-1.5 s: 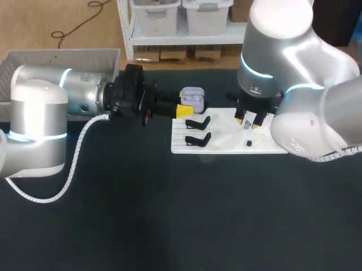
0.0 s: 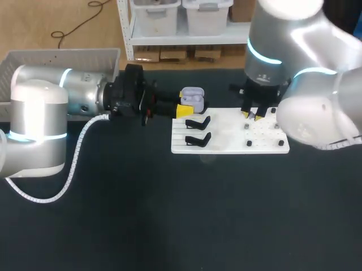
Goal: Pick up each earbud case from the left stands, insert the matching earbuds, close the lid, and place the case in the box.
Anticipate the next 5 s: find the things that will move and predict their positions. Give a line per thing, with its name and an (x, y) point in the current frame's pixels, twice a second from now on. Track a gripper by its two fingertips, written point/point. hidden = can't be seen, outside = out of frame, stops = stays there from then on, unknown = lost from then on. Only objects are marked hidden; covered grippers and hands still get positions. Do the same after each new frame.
lavender earbud: (251, 116) (250, 99) (250, 82) (246, 68) (230, 66) (211, 73) (195, 84) (190, 91) stops
robot's right gripper: (250, 117)/(256, 118) (266, 94)/(273, 94) (248, 74)/(255, 72) (245, 70)/(252, 69) (232, 64)/(239, 62) (208, 76)/(215, 74) (190, 86)/(197, 84) (185, 94)/(192, 92) stops

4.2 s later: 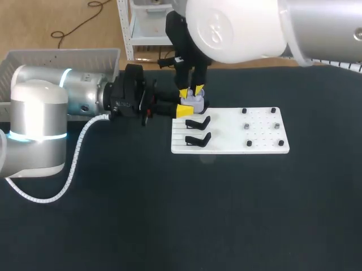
lavender earbud case: (192, 100) (192, 100) (192, 100) (192, 100) (193, 101) (193, 101) (193, 100) (193, 100) (192, 103) (166, 82) (139, 62)
robot's left gripper: (194, 102)/(193, 108) (194, 102)/(193, 108) (194, 102)/(193, 108) (194, 102)/(193, 108) (194, 102)/(193, 109) (194, 101)/(193, 108) (194, 102)/(193, 108) (194, 102)/(193, 108) (194, 102)/(193, 108) (187, 92)/(187, 97) (139, 62)/(142, 67)
robot's right gripper: (186, 96)/(193, 94) (186, 96)/(193, 95) (186, 95)/(193, 93) (185, 95)/(192, 94) (180, 98)/(194, 94) (176, 77)/(214, 70) (198, 73)/(236, 73) (199, 86)/(236, 87) (196, 91)/(233, 91) (198, 58)/(239, 56) (213, 65)/(254, 64)

